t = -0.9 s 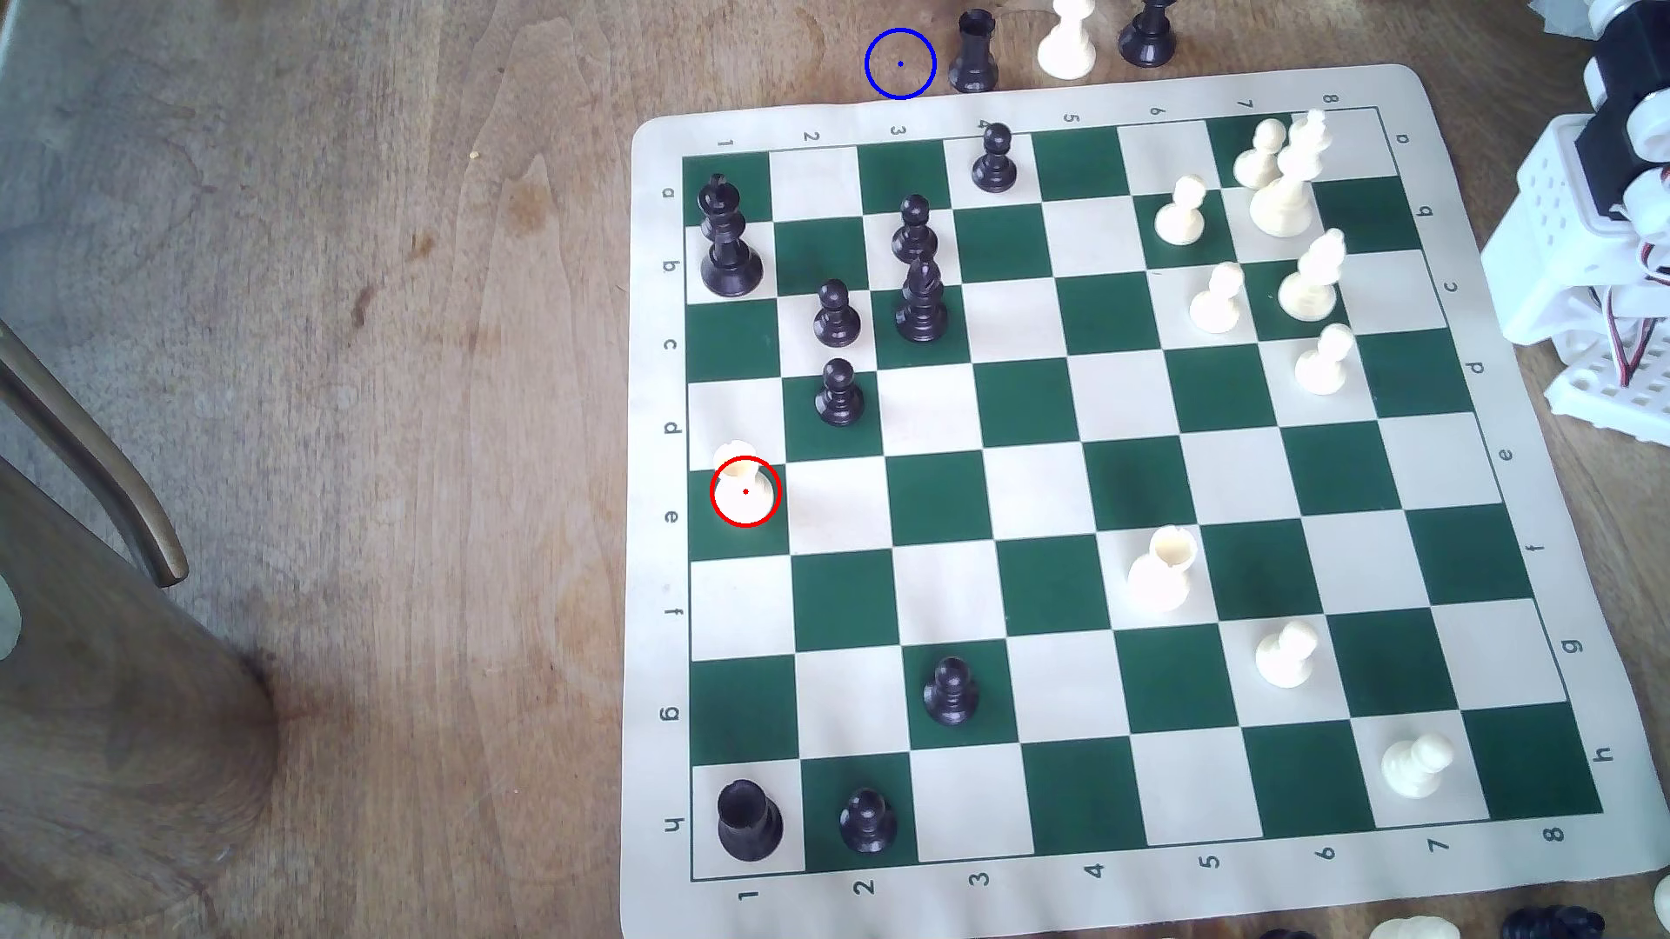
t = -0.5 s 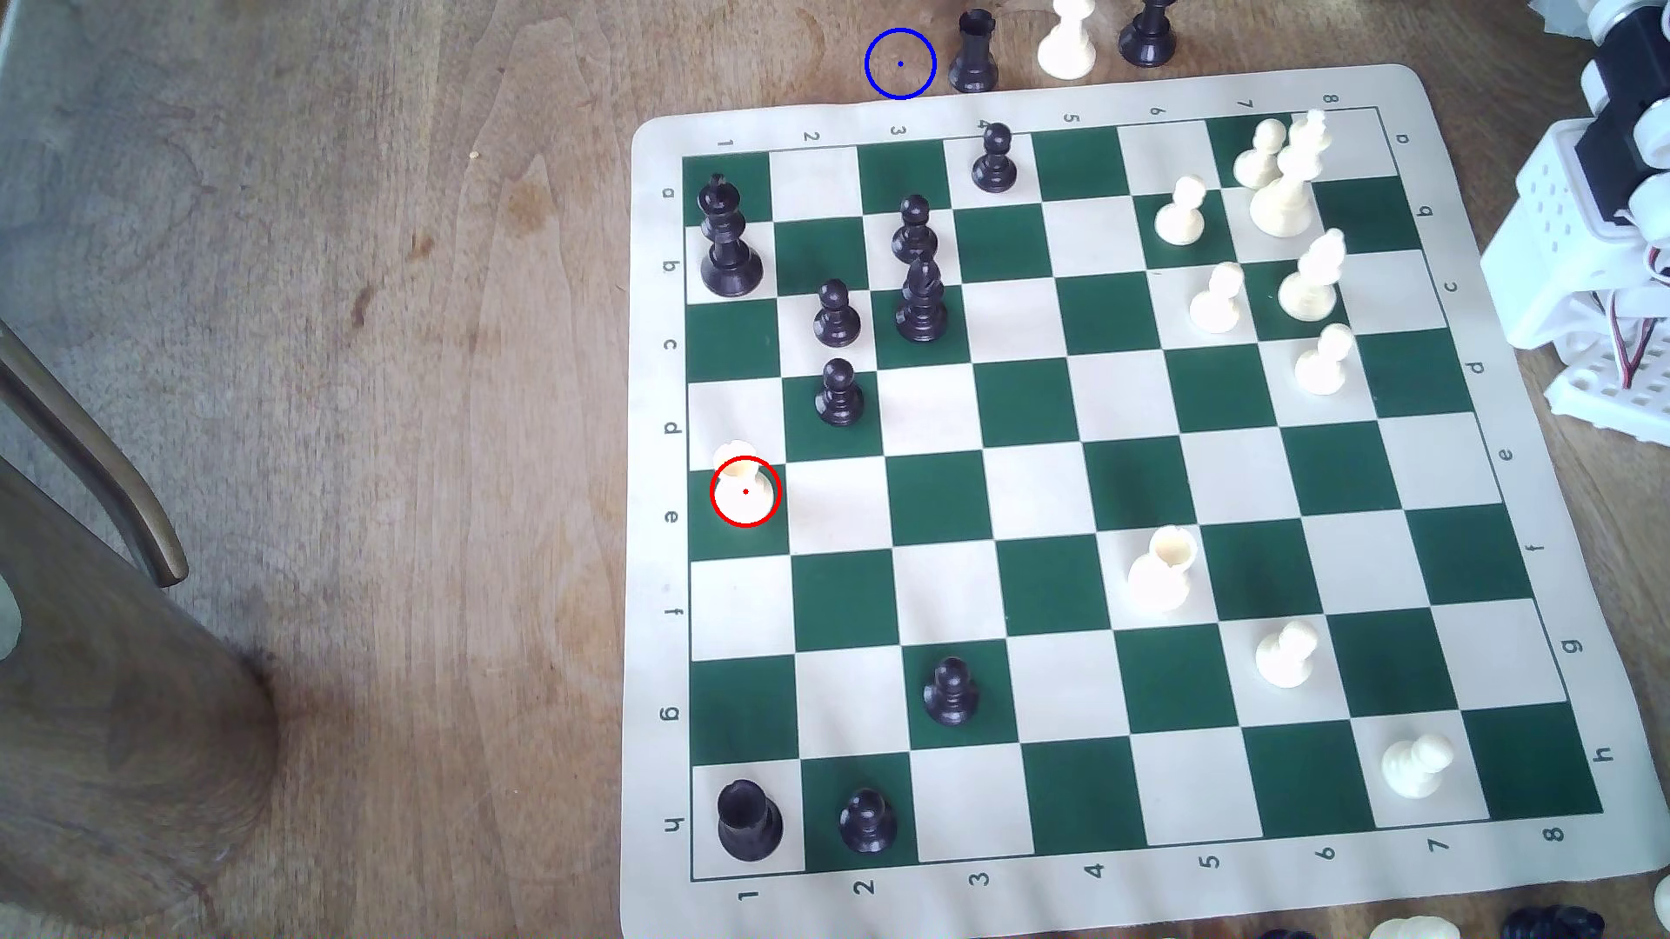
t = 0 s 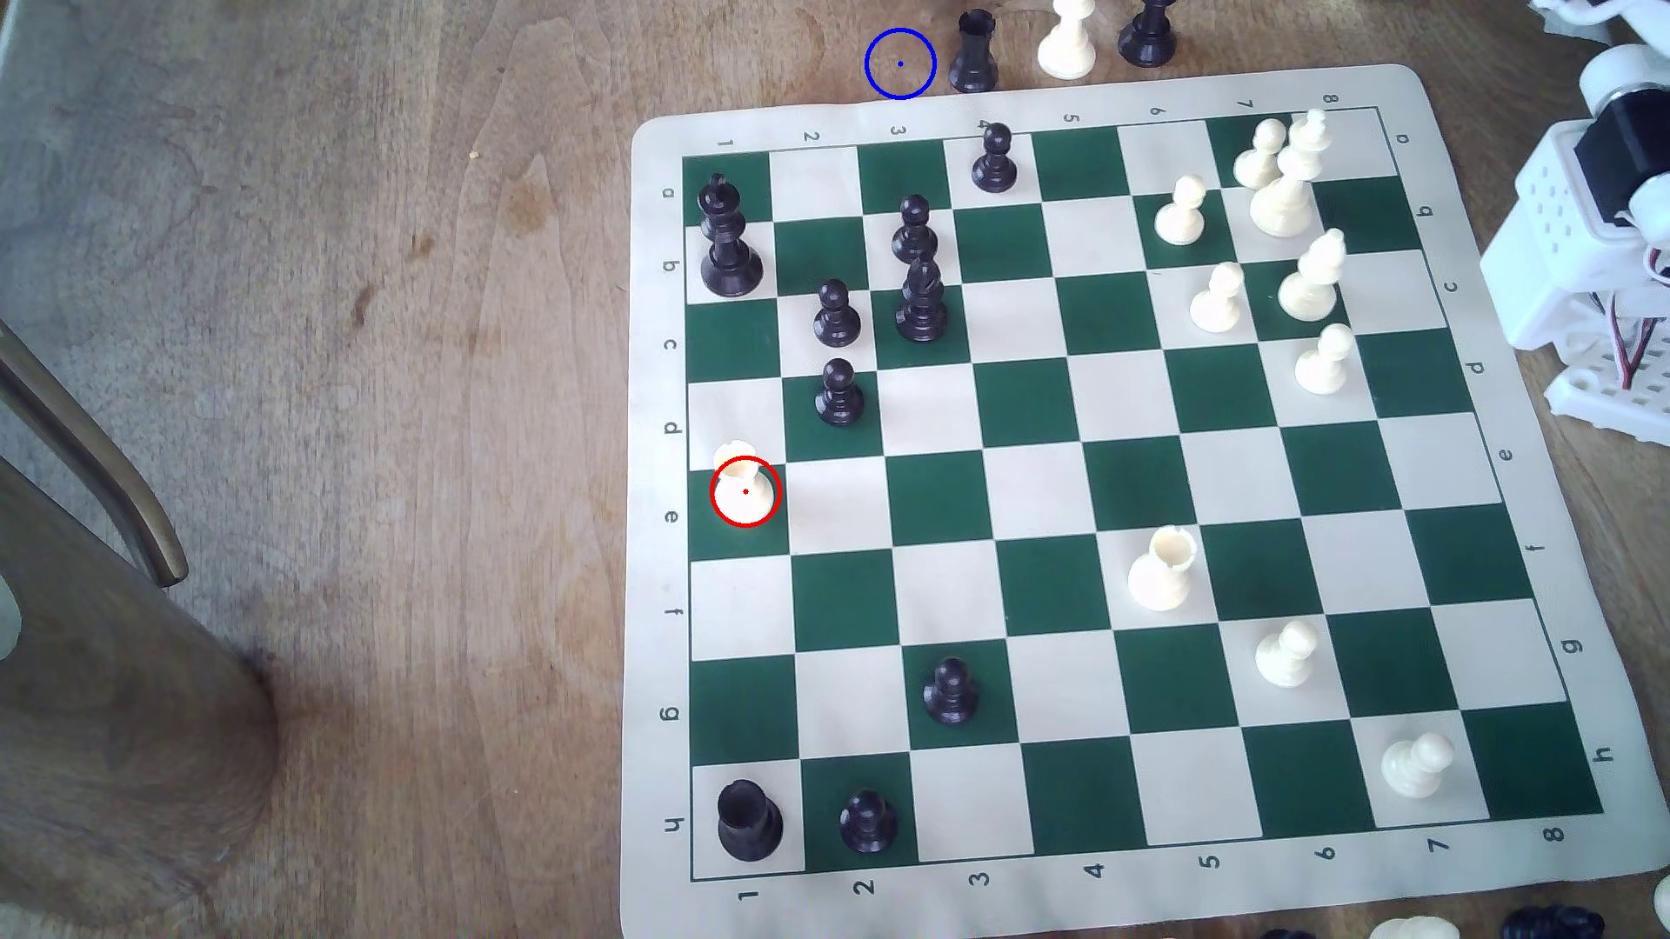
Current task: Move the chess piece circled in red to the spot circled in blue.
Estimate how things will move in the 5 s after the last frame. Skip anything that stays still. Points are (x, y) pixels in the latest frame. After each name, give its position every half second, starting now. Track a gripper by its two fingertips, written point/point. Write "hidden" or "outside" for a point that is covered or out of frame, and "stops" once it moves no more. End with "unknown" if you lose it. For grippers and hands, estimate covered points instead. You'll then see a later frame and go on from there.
gripper: outside outside (995, 192)/(986, 163) (765, 394)/(758, 360) (718, 408)/(719, 374) (711, 423)/(715, 379) (713, 459)/(717, 406) (728, 486)/(732, 430) (716, 492)/(721, 442) (713, 508)/(717, 463) (713, 509)/(714, 487)

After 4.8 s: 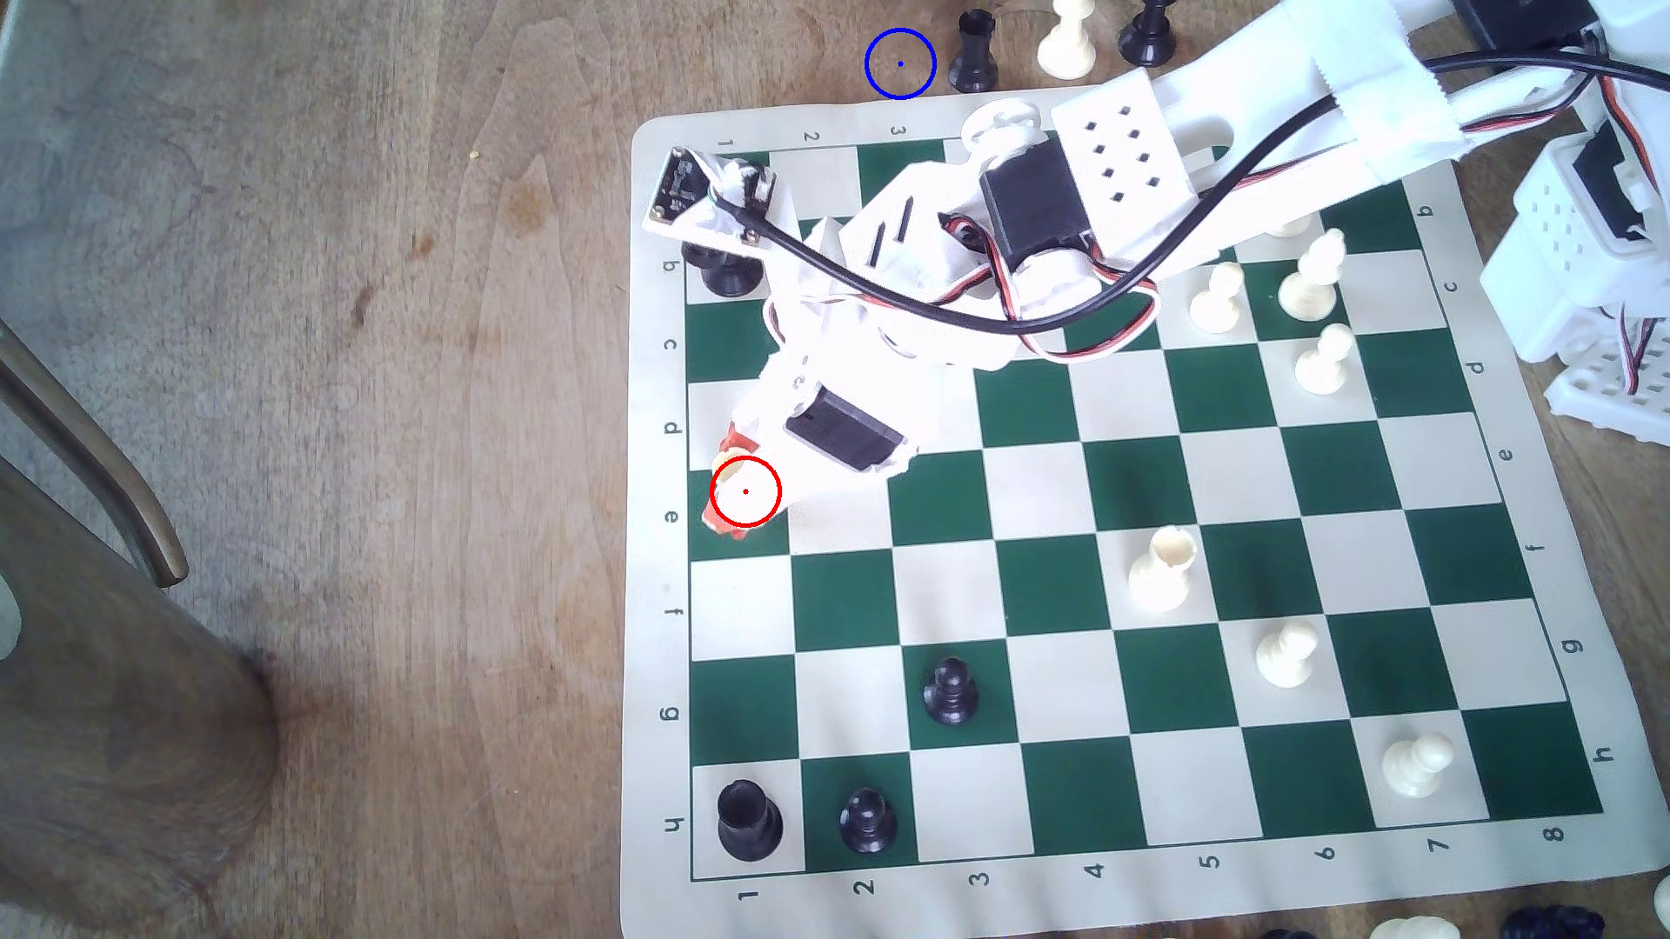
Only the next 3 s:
white chess piece: (744, 485) hidden hidden hidden hidden hidden (895, 57)
gripper: (712, 510)/(714, 469) (713, 509)/(714, 488) (701, 251)/(706, 231) outside outside (857, 22)/(867, 9) (851, 41)/(861, 28)

